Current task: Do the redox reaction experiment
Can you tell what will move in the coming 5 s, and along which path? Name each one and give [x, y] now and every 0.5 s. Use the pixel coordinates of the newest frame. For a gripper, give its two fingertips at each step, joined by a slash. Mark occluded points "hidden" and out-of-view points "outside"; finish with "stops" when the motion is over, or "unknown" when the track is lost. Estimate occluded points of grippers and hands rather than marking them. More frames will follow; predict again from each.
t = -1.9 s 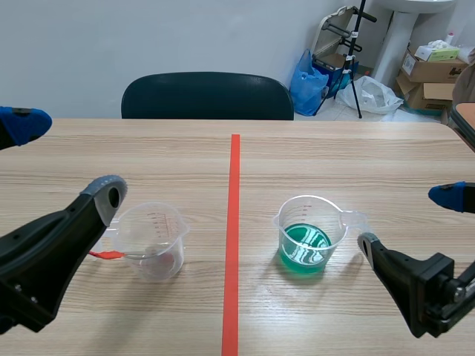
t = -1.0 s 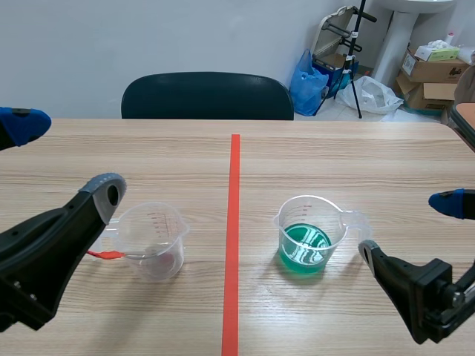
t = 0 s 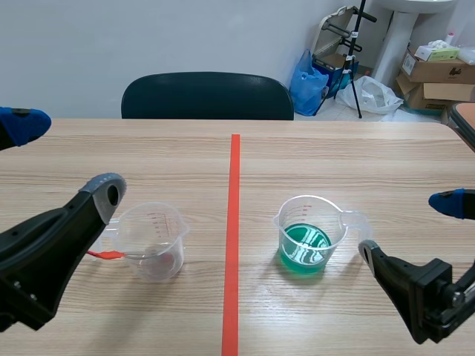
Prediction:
metal strip with red tab: [131, 257] [131, 257] [131, 257] [131, 257] [131, 257] [131, 257] [131, 257] [131, 257] [132, 243] [133, 227] [133, 208]
robot's left gripper: [29, 116]/[97, 163] [30, 116]/[98, 164] outside/[36, 243] outside outside outside outside outside outside outside outside
robot's right gripper: [373, 242]/[438, 200] [373, 238]/[438, 196] [372, 236]/[438, 194] [338, 231]/[388, 171] [222, 258]/[260, 167] [151, 322]/[179, 227] [102, 289]/[135, 196] [96, 258]/[131, 169] [105, 227]/[120, 189] [113, 208]/[113, 206] [110, 182]/[111, 181]

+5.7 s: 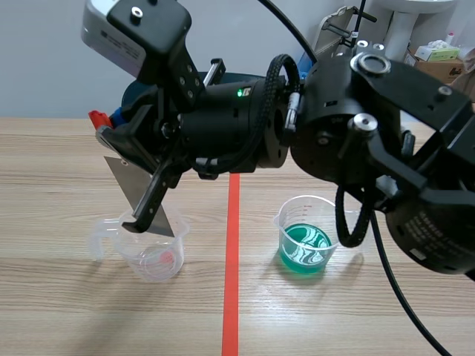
metal strip with red tab: [132, 182] [117, 158] [106, 137] [101, 129] [100, 130] [100, 130] [100, 130] [100, 130] [100, 130] [105, 128] [118, 122]
robot's right gripper: [107, 126]/[108, 124] [93, 93]/[94, 92] [79, 66]/[80, 65] [74, 53]/[75, 52] stops

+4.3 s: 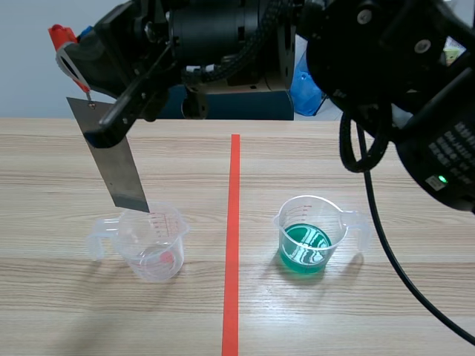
metal strip with red tab: [99, 130] [113, 124] [126, 118] [166, 115] [248, 113] [319, 110] [339, 125] [337, 128] stops
robot's right gripper: [73, 53]/[74, 51] [71, 51]/[73, 50] [72, 51]/[74, 50] [161, 43]/[162, 42] [258, 44]/[259, 43] [338, 37]/[339, 37] [357, 57]/[358, 56] stops

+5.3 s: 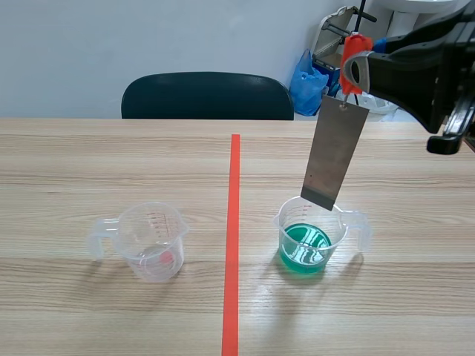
robot's left gripper: outside outside outside outside [7, 212]/[55, 262] [182, 188]/[182, 188] [238, 183]/[238, 183] [283, 177]/[283, 177] [283, 177]/[283, 177] [172, 180]/[172, 180] outside

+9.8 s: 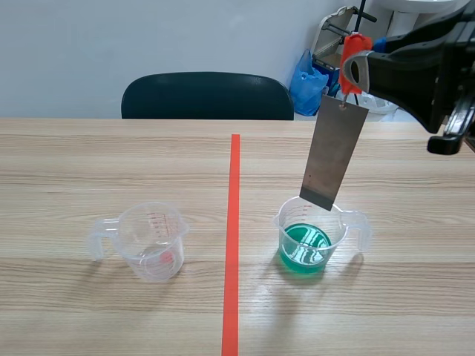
metal strip with red tab: [336, 128] [336, 128] [337, 129] [335, 136] [326, 164] [318, 177] [317, 191] [319, 205] [320, 213] stops
robot's right gripper: [356, 60]/[357, 59] [356, 60]/[357, 59] [356, 61]/[357, 60] [351, 72]/[352, 71] [339, 109]/[339, 108] [334, 122]/[334, 121] [329, 139]/[330, 138] [329, 164]/[330, 163] [335, 172]/[335, 171] [330, 175]/[331, 174] [330, 176]/[331, 174]

